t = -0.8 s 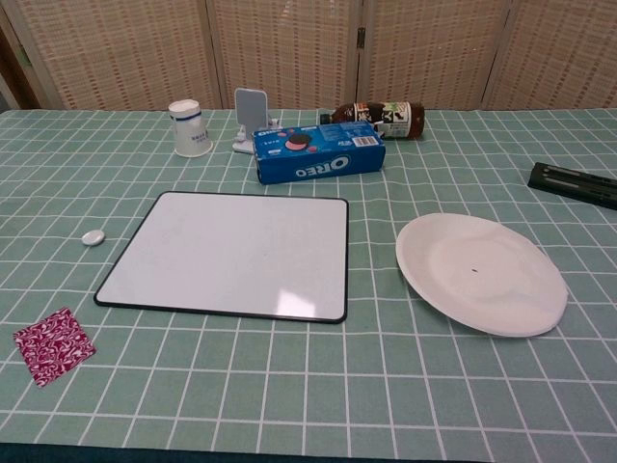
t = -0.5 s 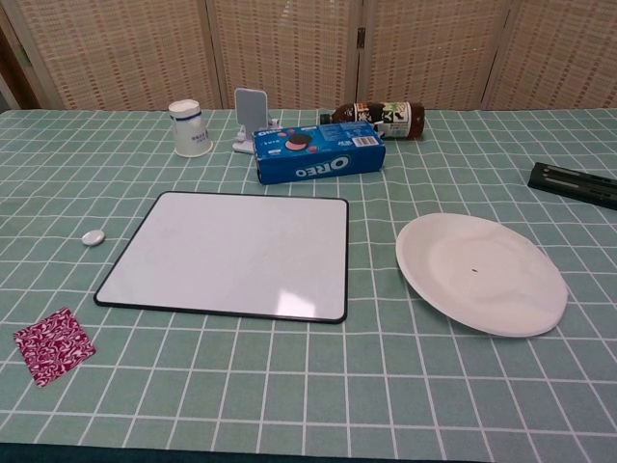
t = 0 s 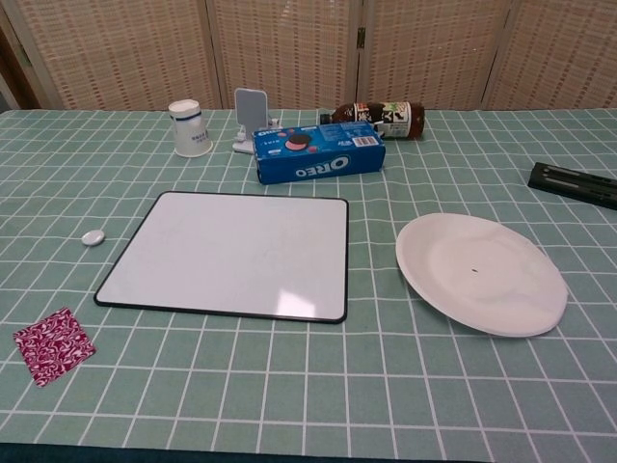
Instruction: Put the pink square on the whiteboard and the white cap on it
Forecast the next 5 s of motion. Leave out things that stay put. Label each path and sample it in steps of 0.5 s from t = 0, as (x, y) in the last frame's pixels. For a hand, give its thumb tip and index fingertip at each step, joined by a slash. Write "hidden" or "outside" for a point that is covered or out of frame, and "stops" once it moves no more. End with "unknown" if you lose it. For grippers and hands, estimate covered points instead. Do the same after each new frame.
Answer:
pink patterned square: (54, 346) (54, 346) (54, 346) (54, 346) (54, 346) (54, 346) (55, 346) (53, 347) (49, 347) (51, 326) (102, 268)
left robot hand: outside (0, 241)/(20, 203) (0, 322)/(41, 276) (0, 351)/(66, 305) (7, 358)/(78, 317) (16, 360)/(86, 322) (20, 361)/(90, 325) (21, 362)/(89, 327) (19, 360)/(80, 326) (24, 337)/(77, 304) (76, 279)/(125, 246)

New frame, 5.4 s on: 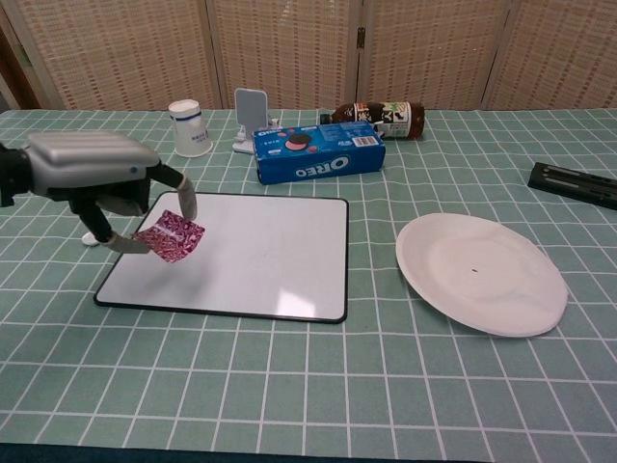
pink patterned square: (171, 236) (218, 250) stops
small round white cap: (93, 237) (93, 237) (93, 237) (93, 237) (93, 237) (93, 237) (93, 236) (101, 229) (151, 218) (208, 227) (213, 244)
left robot hand: (147, 248)/(190, 216) (179, 229)/(231, 179) (105, 235)/(133, 209) (91, 243)/(117, 219) (94, 244)/(118, 223) (90, 248)/(112, 228) (92, 248)/(108, 230) (101, 238)/(116, 223) (149, 228)/(165, 213) (205, 237)/(224, 220) (205, 249)/(232, 229)

